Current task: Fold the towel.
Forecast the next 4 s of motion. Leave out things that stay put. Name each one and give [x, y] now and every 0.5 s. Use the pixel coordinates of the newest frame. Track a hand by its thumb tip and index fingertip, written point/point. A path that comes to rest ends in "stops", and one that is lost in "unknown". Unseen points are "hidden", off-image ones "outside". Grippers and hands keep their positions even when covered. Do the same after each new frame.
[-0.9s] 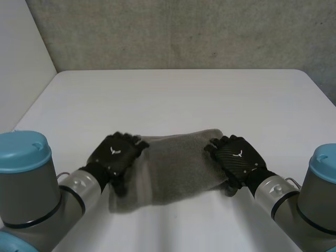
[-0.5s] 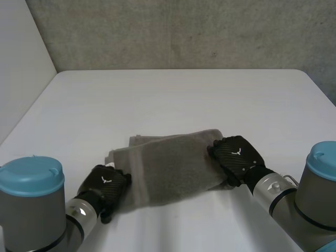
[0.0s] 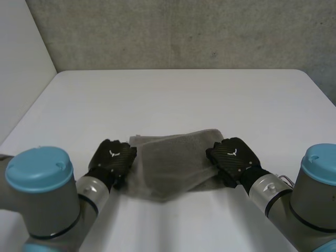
gray towel: [174, 165] [175, 162] [175, 162] [173, 165] [172, 169] [172, 171] [172, 171] [167, 170] [160, 170]
left robot hand: [119, 187]/[134, 152] [111, 171]/[121, 136] [110, 182]/[123, 135] [107, 141]/[116, 83] [133, 141]/[139, 84] [140, 144]/[143, 88] [129, 138]/[130, 82] [121, 134]/[119, 78] [111, 128]/[106, 71]
right robot hand: [229, 185]/[208, 153] [229, 183]/[207, 144] [233, 183]/[214, 150] [193, 177]/[172, 146] [194, 165]/[176, 122] [201, 164]/[185, 115] [205, 171]/[186, 122] [166, 178]/[138, 144] [160, 190]/[120, 145]

